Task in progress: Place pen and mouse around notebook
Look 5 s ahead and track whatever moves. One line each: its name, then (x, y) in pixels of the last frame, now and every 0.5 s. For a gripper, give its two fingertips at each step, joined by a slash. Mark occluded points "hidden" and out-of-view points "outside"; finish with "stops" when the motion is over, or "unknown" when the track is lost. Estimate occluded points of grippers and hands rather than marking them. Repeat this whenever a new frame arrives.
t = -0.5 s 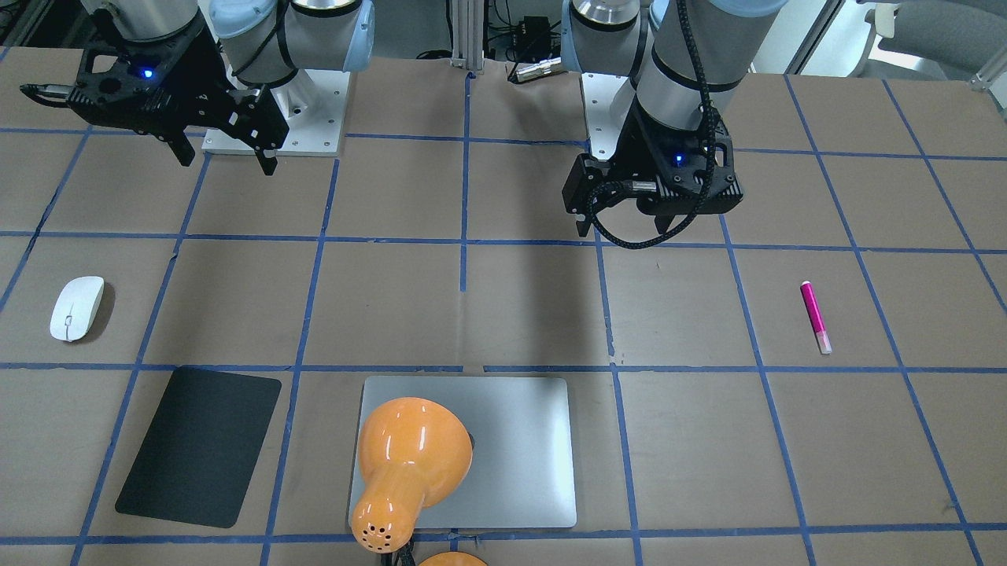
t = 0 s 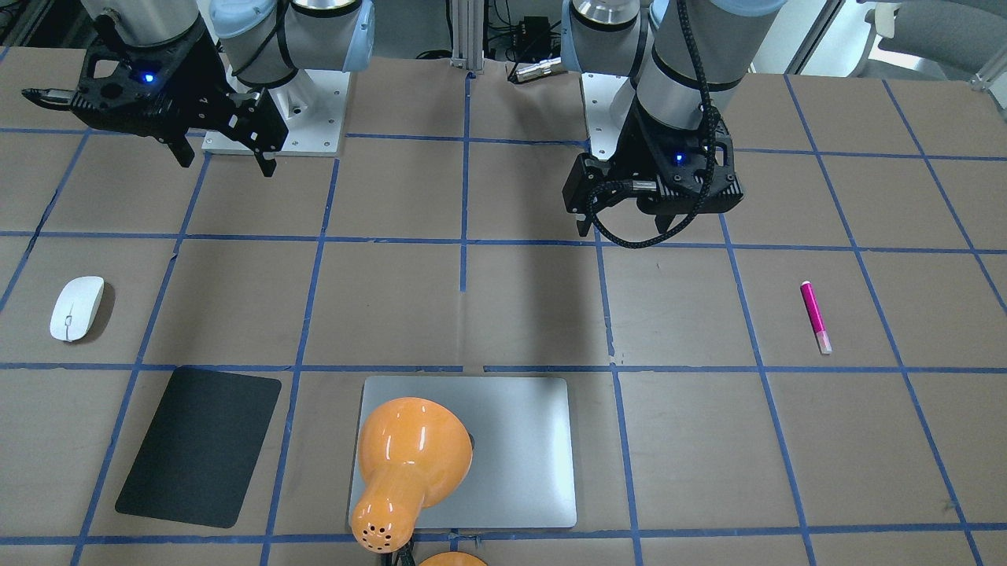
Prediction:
pink pen: (815, 318) (815, 318) (815, 318) (815, 318) (815, 318) (815, 318) (808, 311) (790, 294) (754, 277) (651, 280) (545, 290)
robot's left gripper: (656, 229)/(584, 232) (681, 235)/(609, 236) (772, 259)/(706, 259) (843, 290)/(785, 285) (849, 317)/(798, 310) (834, 326)/(800, 323) (815, 326)/(807, 326) (806, 310)/(798, 309) (763, 288)/(752, 290) (633, 284)/(624, 290) (499, 304)/(494, 312)
robot's right gripper: (269, 173)/(194, 164) (219, 189)/(151, 173) (120, 200)/(60, 183) (86, 223)/(28, 215) (75, 260)/(17, 254) (83, 276)/(27, 271) (87, 297)/(32, 292) (103, 303)/(47, 300) (109, 307)/(52, 310) stops

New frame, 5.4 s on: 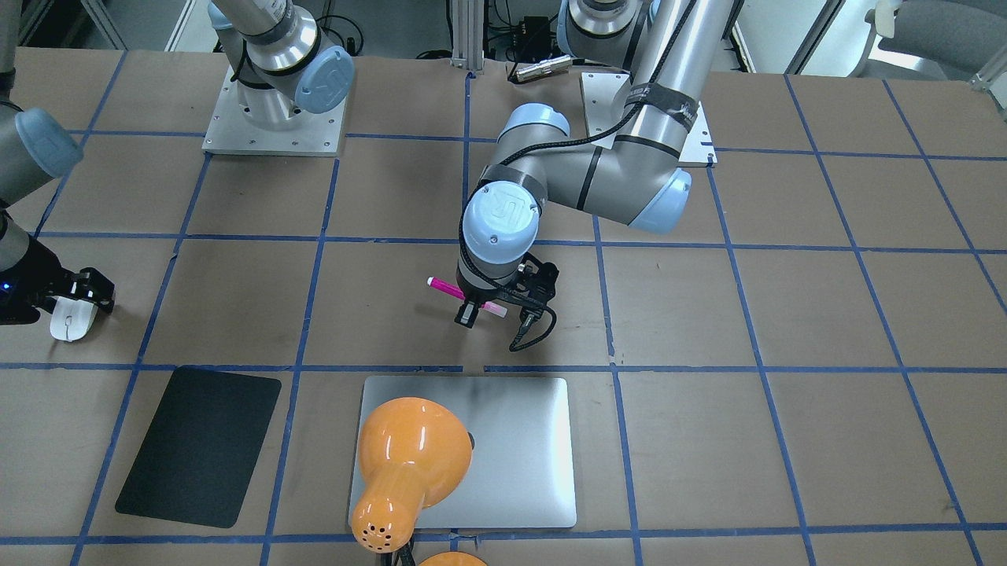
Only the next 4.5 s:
white computer mouse: (77, 308) (70, 309) (63, 313) (54, 343) (100, 383) (146, 423) (180, 450) (194, 454) stops
robot's left gripper: (476, 297)/(472, 306) (468, 303)/(465, 312) (475, 295)/(455, 333) (539, 276)/(488, 305) (616, 240)/(547, 240) (681, 224)/(609, 224) stops
robot's right gripper: (111, 308)/(60, 311) (104, 309)/(67, 311) (87, 312)/(49, 313) (88, 344)/(46, 344) (144, 402)/(100, 399) (190, 447)/(148, 442) (211, 450)/(171, 446) (216, 452)/(176, 448) (223, 442)/(159, 437) (236, 336)/(168, 328)

